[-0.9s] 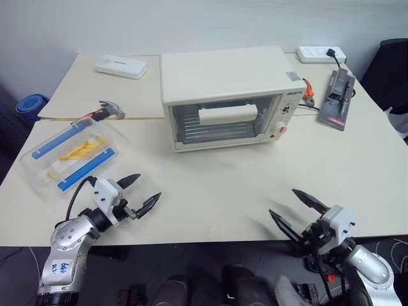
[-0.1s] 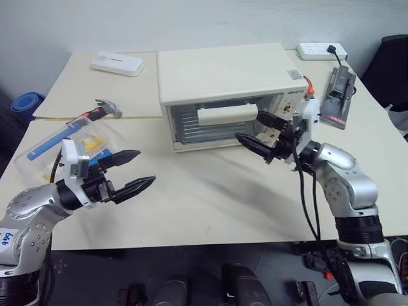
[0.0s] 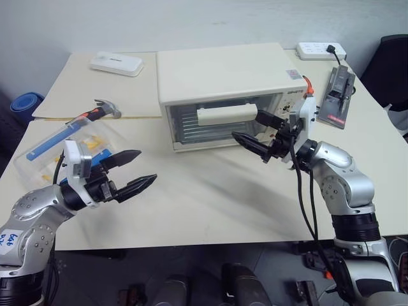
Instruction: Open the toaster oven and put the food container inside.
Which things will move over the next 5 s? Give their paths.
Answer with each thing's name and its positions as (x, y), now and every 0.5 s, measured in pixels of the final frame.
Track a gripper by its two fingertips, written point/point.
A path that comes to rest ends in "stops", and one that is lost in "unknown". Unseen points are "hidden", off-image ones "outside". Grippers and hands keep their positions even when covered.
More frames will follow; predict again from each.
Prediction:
glass toaster oven door with white handle: (224, 122) (224, 145) (226, 160) (224, 170) (227, 170) (223, 171) (223, 170) (225, 170) (228, 169) (227, 169) (230, 170)
clear container of fries with blue clips: (66, 159) (64, 161) (65, 160) (65, 160) (71, 157) (63, 161) (75, 160) (137, 161) (198, 161) (217, 166) (221, 166)
left gripper: (142, 151)/(157, 175) (157, 138)/(165, 148) (179, 154)/(181, 156) (142, 185)/(148, 186) (19, 203)/(40, 198) (33, 163)/(35, 168) (50, 173)/(51, 177) (106, 164)/(108, 167) (163, 154)/(165, 157) (188, 134)/(190, 137) (156, 190)/(157, 193)
right gripper: (252, 113)/(231, 133) (252, 147)/(237, 176) (263, 166)/(248, 194) (289, 159)/(270, 187) (259, 141)/(244, 174) (255, 145)/(241, 179) (259, 146)/(243, 179) (267, 152)/(250, 183) (276, 158)/(257, 187) (293, 156)/(270, 180) (249, 222)/(247, 228)

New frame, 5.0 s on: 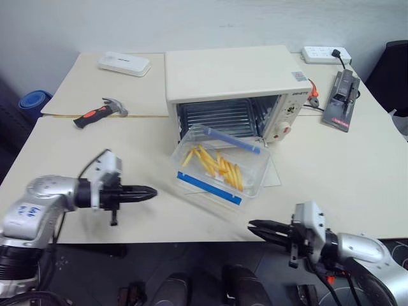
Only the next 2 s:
clear container of fries with blue clips: (221, 166) (222, 144) (220, 127) (217, 120) (215, 120)
left gripper: (156, 190)/(157, 193) (201, 172)/(203, 175) (175, 161)/(180, 168) (151, 167)/(154, 190) (143, 167)/(147, 199)
right gripper: (249, 222)/(247, 228) (247, 169)/(245, 171) (257, 155)/(255, 158) (266, 163)/(264, 166) (262, 169)/(261, 171)

